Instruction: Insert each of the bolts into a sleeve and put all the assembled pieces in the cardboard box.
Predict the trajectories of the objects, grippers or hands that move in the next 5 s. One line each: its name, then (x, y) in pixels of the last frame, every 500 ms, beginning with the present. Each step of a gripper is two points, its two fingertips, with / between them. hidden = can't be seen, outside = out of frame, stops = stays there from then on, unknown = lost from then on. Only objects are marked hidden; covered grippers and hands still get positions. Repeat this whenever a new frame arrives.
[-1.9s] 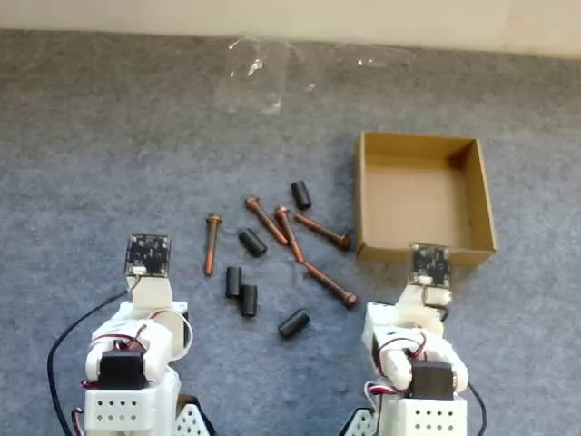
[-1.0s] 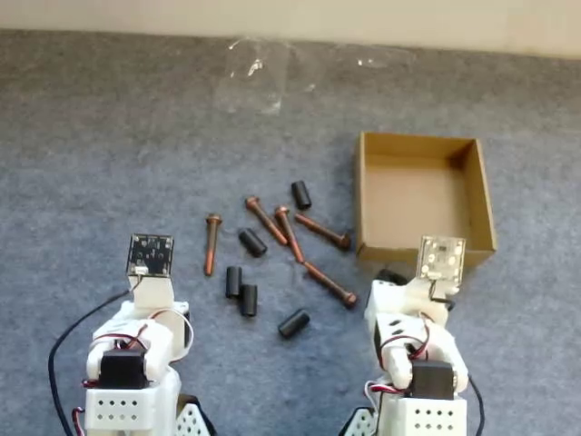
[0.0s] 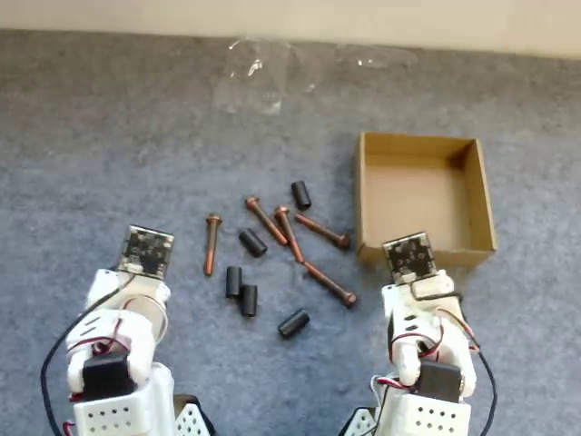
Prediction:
left gripper: (138, 282)/(145, 282) (144, 272)/(154, 274) (150, 263)/(162, 266) (153, 257)/(168, 260) (147, 259)/(165, 261) (141, 262)/(162, 262) (141, 262)/(162, 262) (141, 262)/(162, 262) (141, 263)/(162, 263) (142, 264)/(163, 264) (150, 262)/(171, 264)
right gripper: (398, 271)/(405, 269) (383, 249)/(395, 246) (369, 228)/(384, 223) (352, 209)/(370, 203) (322, 200)/(344, 192) (292, 191)/(317, 181) (290, 197)/(314, 187) (291, 199)/(312, 190) (293, 198)/(310, 191) (294, 180)/(310, 175) (306, 164)/(321, 157)

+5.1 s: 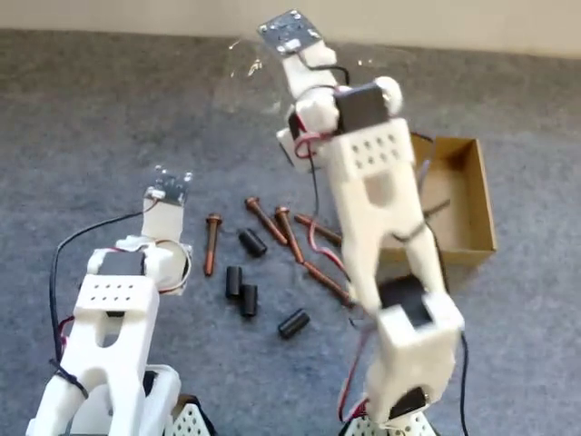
black sleeve: hidden hidden hidden (343, 279) (342, 280) (331, 285) (310, 284) (296, 271) (288, 256) (288, 239) (290, 227)
copper bolt: (212, 243) (212, 243) (212, 243) (212, 243) (211, 240) (205, 233) (198, 227) hidden hidden (202, 203) (202, 203)
left gripper: (153, 262)/(173, 264) (172, 243)/(196, 249) (184, 237)/(208, 242) (196, 231)/(221, 236) (204, 226)/(220, 230) (204, 219)/(215, 222) (194, 212)/(205, 216) (186, 213)/(198, 217) (185, 208)/(197, 212) (194, 195)/(206, 198) (197, 189)/(210, 191)
right gripper: (309, 162)/(324, 154) (341, 229)/(358, 221) (338, 253)/(355, 244) (336, 277)/(352, 268) (334, 283)/(351, 274) (323, 288)/(339, 278) (302, 287)/(317, 276) (288, 272)/(303, 262) (279, 257)/(296, 247) (278, 240)/(297, 231) (278, 227)/(300, 217)

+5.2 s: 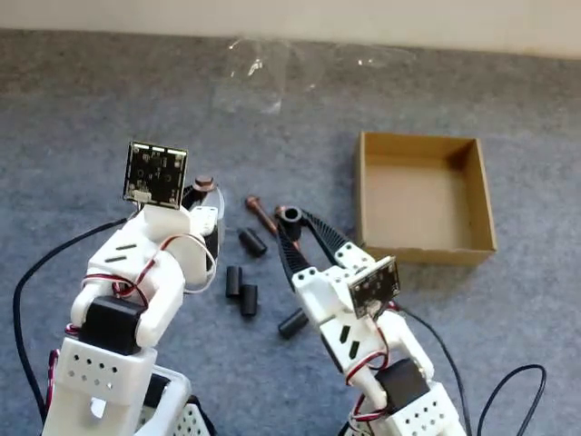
copper bolt: (202, 203) (204, 180) (224, 161) (259, 168) (274, 181) (278, 187) (280, 190) (281, 194) (283, 205) (283, 208) (282, 212)
left gripper: (197, 188)/(210, 191) (197, 167)/(211, 170) (216, 150)/(230, 153) (251, 156)/(266, 161) (266, 168)/(282, 174) (270, 174)/(286, 180) (272, 178)/(287, 185) (273, 183)/(289, 189) (275, 193)/(290, 199) (276, 197)/(290, 202) (270, 196)/(291, 203)
right gripper: (279, 223)/(302, 213) (273, 228)/(296, 216) (269, 230)/(292, 217) stops

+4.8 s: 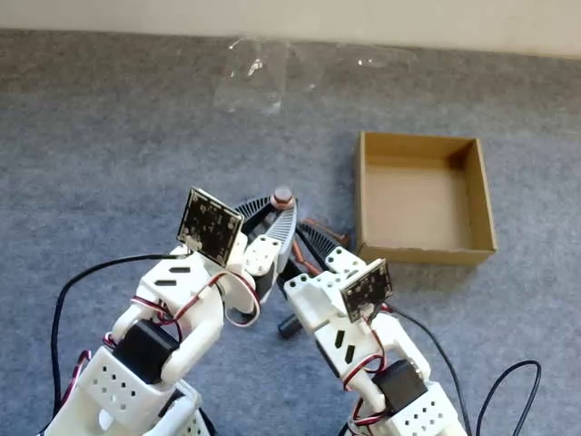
black sleeve: hidden hidden hidden (281, 233) (289, 239) (334, 233) (385, 195) (393, 179) hidden hidden hidden
copper bolt: (282, 212) hidden hidden hidden (289, 237) (334, 232) (385, 195) (392, 185) (391, 186) hidden hidden
left gripper: (275, 200)/(290, 205) (261, 190)/(293, 199) (248, 179)/(296, 193) (234, 169)/(300, 187) (149, 184)/(200, 183) (145, 202)/(151, 203) (154, 222)/(159, 222) (156, 225)/(161, 225) stops
right gripper: (270, 232)/(294, 221) (270, 232)/(294, 220) (270, 232)/(294, 220) (270, 232)/(293, 220) (277, 237)/(300, 227) (322, 230)/(345, 224) (373, 192)/(397, 189) (384, 177)/(402, 177) (381, 180)/(404, 181) (370, 184)/(399, 184) (348, 182)/(377, 177)

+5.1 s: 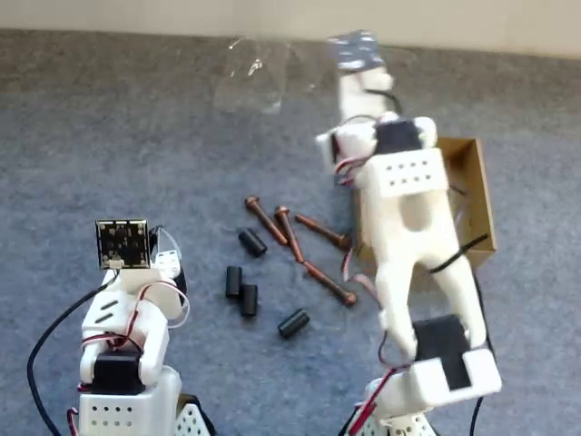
black sleeve: (252, 242) (252, 242) (252, 242) hidden (252, 242) (252, 242) (252, 243) (251, 242) hidden (276, 191) hidden
left gripper: (156, 227)/(162, 227) (133, 229)/(138, 228) (117, 232)/(122, 231) (111, 233)/(116, 233) (111, 233)/(116, 233) (111, 233)/(116, 233) (111, 233)/(116, 233) (111, 233)/(116, 233) (111, 233)/(116, 233) (111, 233)/(116, 233) (123, 232)/(128, 231)
right gripper: (343, 182)/(372, 176) (276, 239)/(300, 223) (253, 258)/(274, 239) (245, 257)/(267, 239) (240, 250)/(263, 234) (244, 249)/(261, 236) (246, 247)/(259, 236) (247, 228)/(261, 217) (251, 183)/(266, 171) (268, 197)/(284, 183) (287, 243)/(306, 229)

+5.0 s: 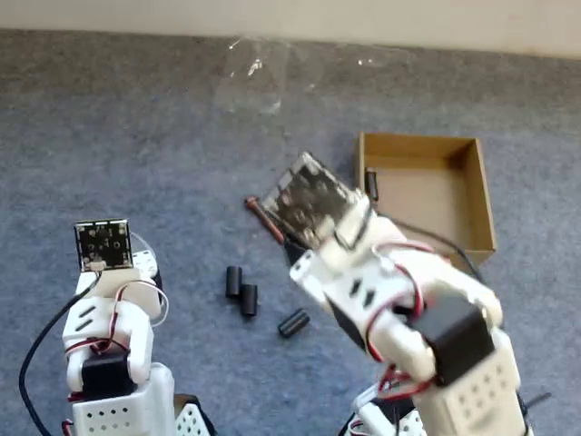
black sleeve: hidden hidden (331, 246) (325, 251) (323, 258) stops
copper bolt: (266, 220) (266, 220) (266, 220) (266, 220) (266, 220) (266, 220) (265, 220) (265, 221) (264, 222) (253, 221) (246, 220)
left gripper: (123, 232)/(128, 231) (138, 224)/(145, 224) (154, 216)/(162, 217) (203, 211)/(212, 213) (223, 196)/(240, 196) (236, 193)/(259, 188) (240, 200)/(260, 194) (244, 206)/(261, 200) (249, 212)/(261, 205) (244, 211)/(256, 208) (241, 210)/(252, 210)
right gripper: (287, 243)/(306, 229) (303, 244)/(325, 231) (319, 244)/(343, 233) (312, 249)/(336, 238) (311, 255)/(334, 246) stops

